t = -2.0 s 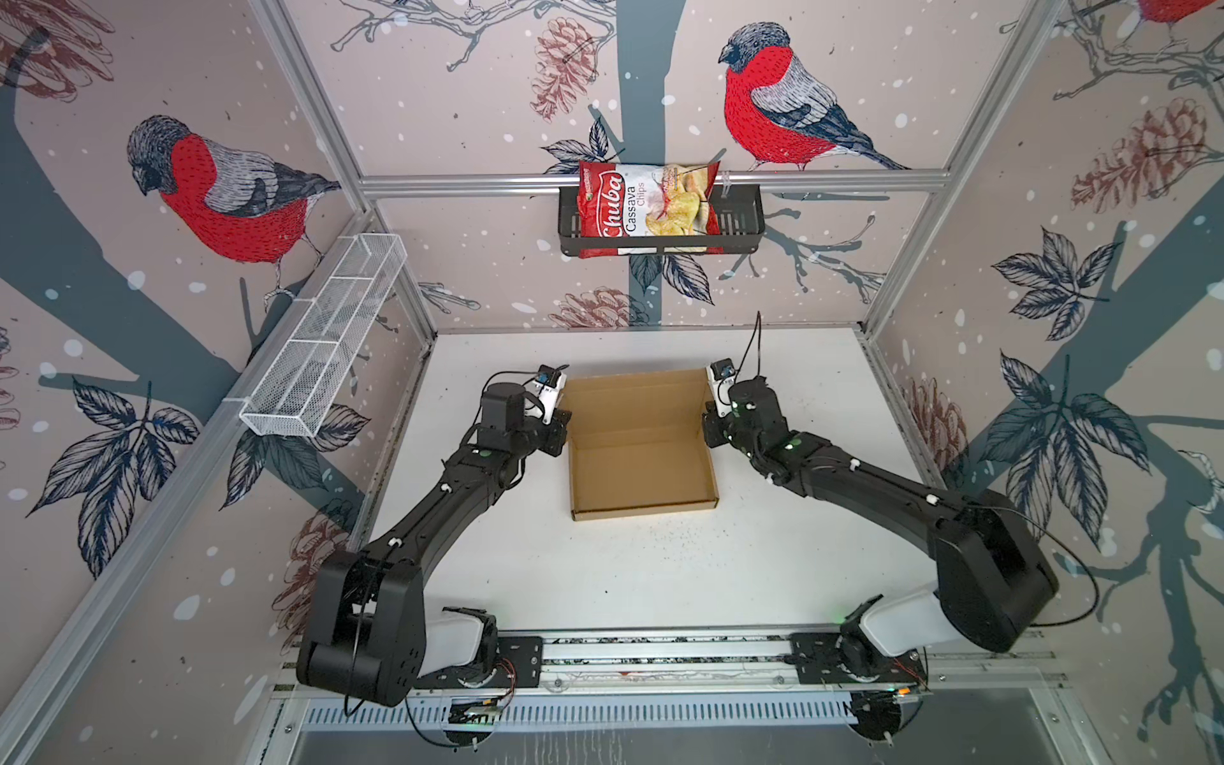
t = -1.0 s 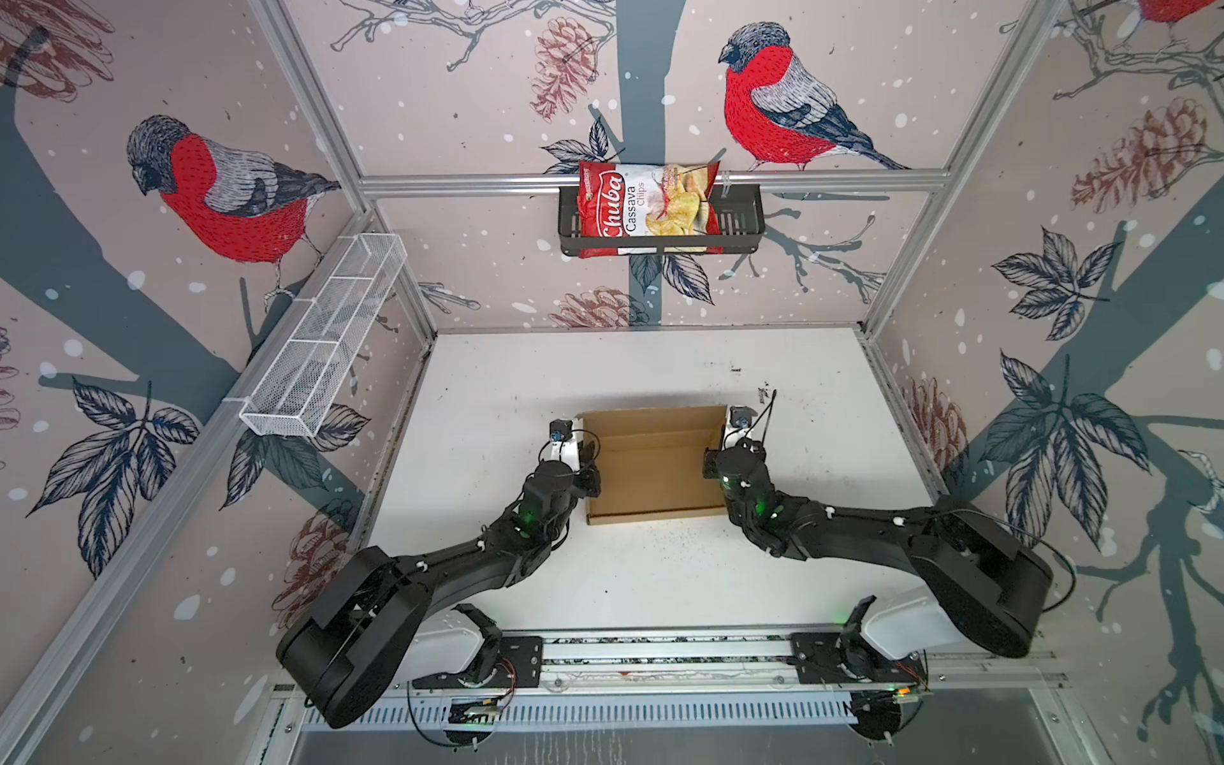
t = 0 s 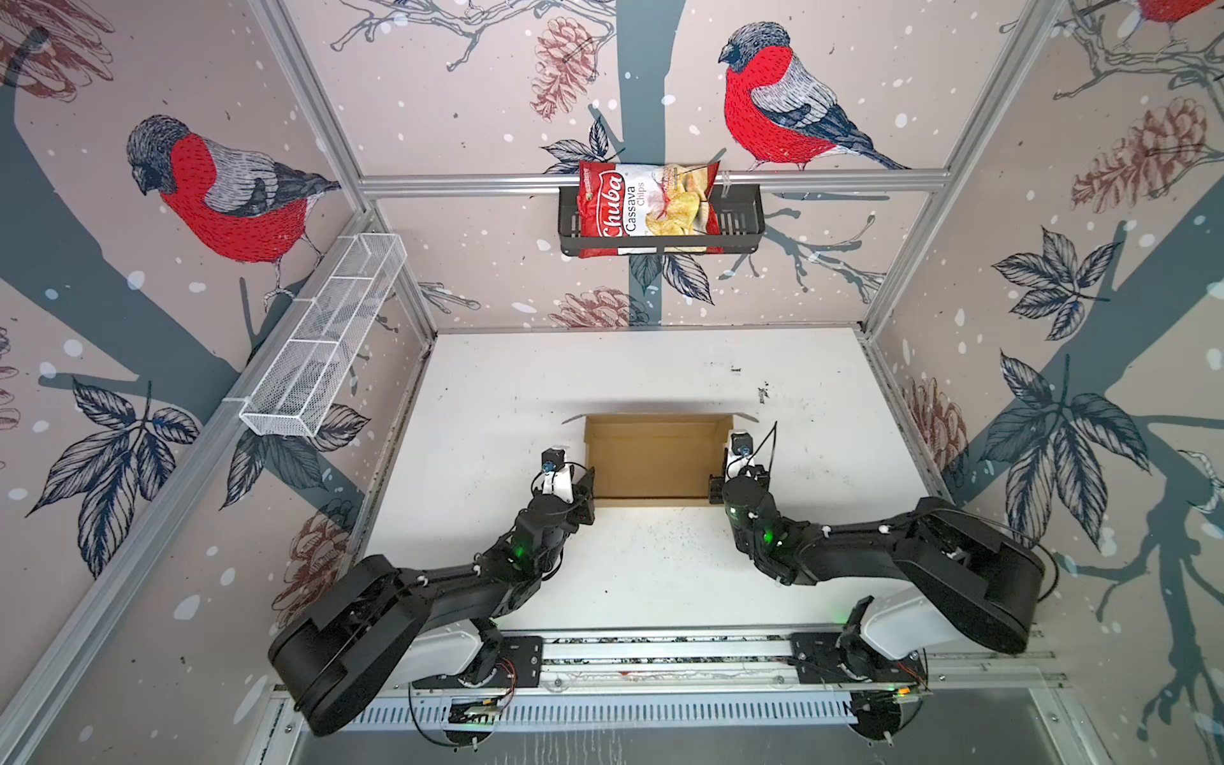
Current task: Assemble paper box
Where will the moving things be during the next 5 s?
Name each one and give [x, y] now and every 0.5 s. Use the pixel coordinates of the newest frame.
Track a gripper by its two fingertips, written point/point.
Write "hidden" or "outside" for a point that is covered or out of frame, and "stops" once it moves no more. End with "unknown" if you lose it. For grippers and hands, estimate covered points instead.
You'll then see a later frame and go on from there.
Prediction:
brown cardboard box: [656, 459] [656, 426] [656, 426] [656, 426] [655, 431] [654, 440] [655, 459] stops
robot's left gripper: [574, 467]/[592, 469] [532, 462]/[576, 465] [519, 407]/[557, 417] [560, 386]/[578, 401] [576, 399]/[579, 402] [584, 414]/[587, 415] [591, 437]/[594, 438] [589, 469]/[591, 470] [565, 462]/[588, 467] [563, 384]/[599, 392] [633, 401]/[651, 410]
robot's right gripper: [726, 450]/[730, 450] [723, 451]/[732, 450] [753, 404]/[784, 391] [732, 400]/[747, 385] [725, 396]/[728, 393] [722, 403]/[723, 402] [727, 426]/[728, 426] [726, 449]/[729, 449] [730, 460]/[731, 460] [730, 461]/[730, 461] [738, 458]/[740, 458]

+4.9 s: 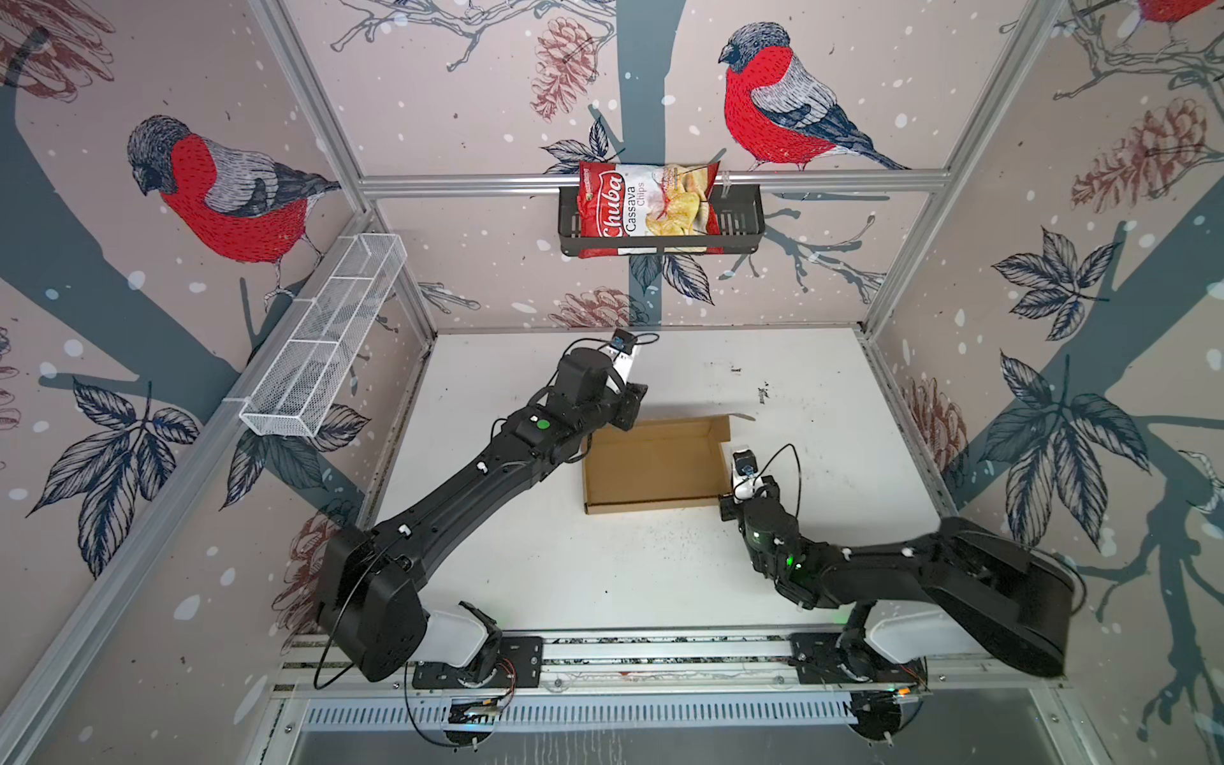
robot's left gripper: [627, 379]/[646, 388] [629, 459]/[646, 468] [632, 470]/[651, 479] [577, 465]/[613, 468] [579, 493]/[606, 491] [561, 472]/[595, 468] [591, 483]/[612, 476] [596, 482]/[613, 474] [562, 439]/[595, 440] [619, 457]/[641, 506] [655, 469]/[665, 513]
robot's right gripper: [733, 460]/[734, 460] [760, 444]/[777, 443] [716, 443]/[737, 444] [712, 462]/[734, 466] [712, 476]/[728, 481] [714, 467]/[732, 473] [706, 466]/[722, 474] [702, 452]/[711, 463] [711, 444]/[717, 456] [718, 439]/[724, 457] [721, 438]/[727, 458]

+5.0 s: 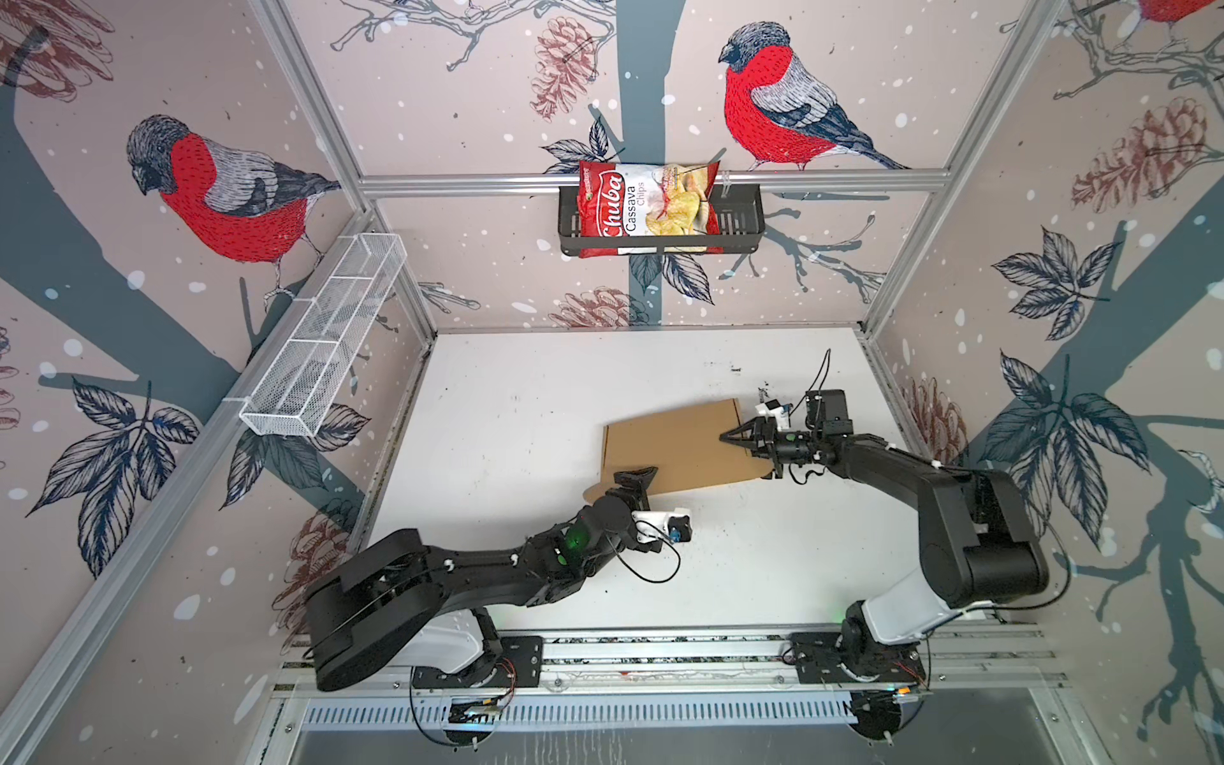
robot's left gripper: [655, 469]/[665, 513] [644, 457]/[656, 484] [643, 467]/[648, 481] [647, 448]/[655, 471] [625, 450]/[634, 476] [628, 448]/[635, 476] [627, 447]/[634, 477] [627, 445]/[634, 476] [614, 406]/[635, 451] [530, 433]/[563, 452] [551, 426]/[571, 439]
robot's right gripper: [721, 438]/[727, 458] [722, 439]/[728, 459] [723, 438]/[729, 461] [754, 394]/[768, 416] [770, 399]/[797, 396] [737, 425]/[758, 407] [729, 421]/[739, 408] [731, 420]/[734, 415] stops

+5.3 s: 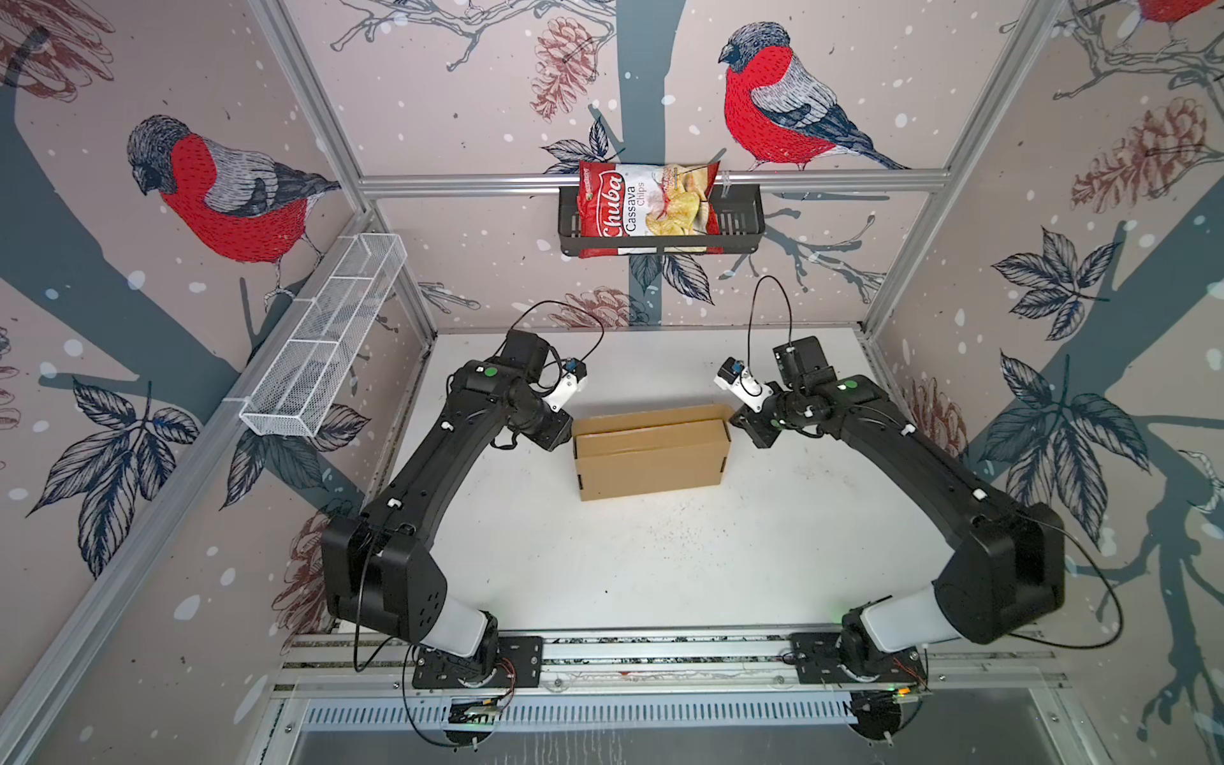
robot's right gripper: [732, 422]/[732, 422] [730, 421]/[730, 420] [725, 418]/[726, 417] [718, 415]/[719, 414] [717, 414]/[718, 414] [716, 416]/[718, 416] [716, 415]/[718, 415] [712, 410]/[724, 408] [722, 377]/[742, 378] [696, 397]/[715, 399] [696, 390]/[723, 390]

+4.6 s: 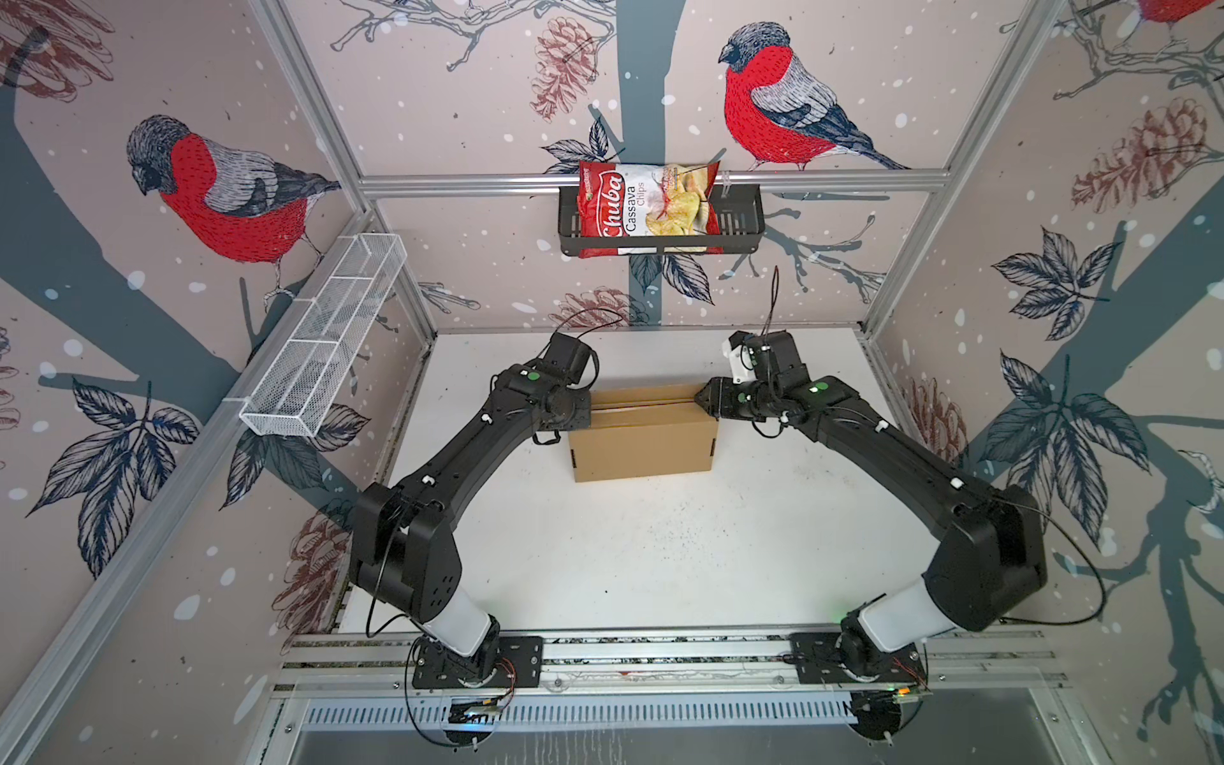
robot's right gripper: [695, 398]/[714, 401] [699, 380]/[728, 380] [695, 379]/[720, 386] [698, 383]/[720, 391] [696, 383]/[719, 391] [694, 386]/[717, 393] [693, 387]/[716, 394] [694, 402]/[717, 408] [693, 404]/[717, 409] [719, 380]/[753, 386] [719, 416]/[730, 421]

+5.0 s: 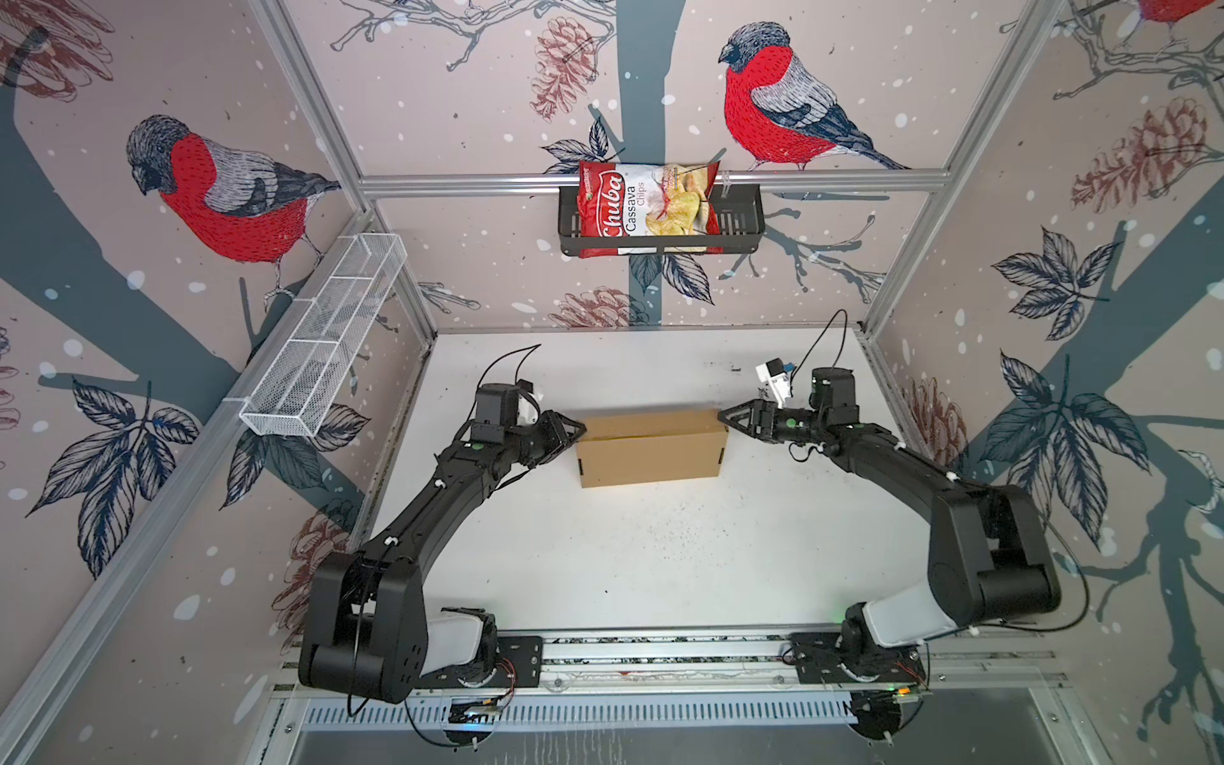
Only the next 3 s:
brown cardboard box: [652, 448] [654, 451] [654, 476] stops
robot's left gripper: [575, 439]/[584, 432] [578, 443]/[587, 438] [572, 523]/[584, 517] [534, 486]/[567, 472] [469, 451]/[515, 443] [470, 433]/[517, 428] [475, 429]/[521, 426]
robot's right gripper: [719, 416]/[730, 421] [722, 429]/[729, 433] [726, 489]/[739, 488] [763, 435]/[798, 440] [808, 418]/[853, 430] stops

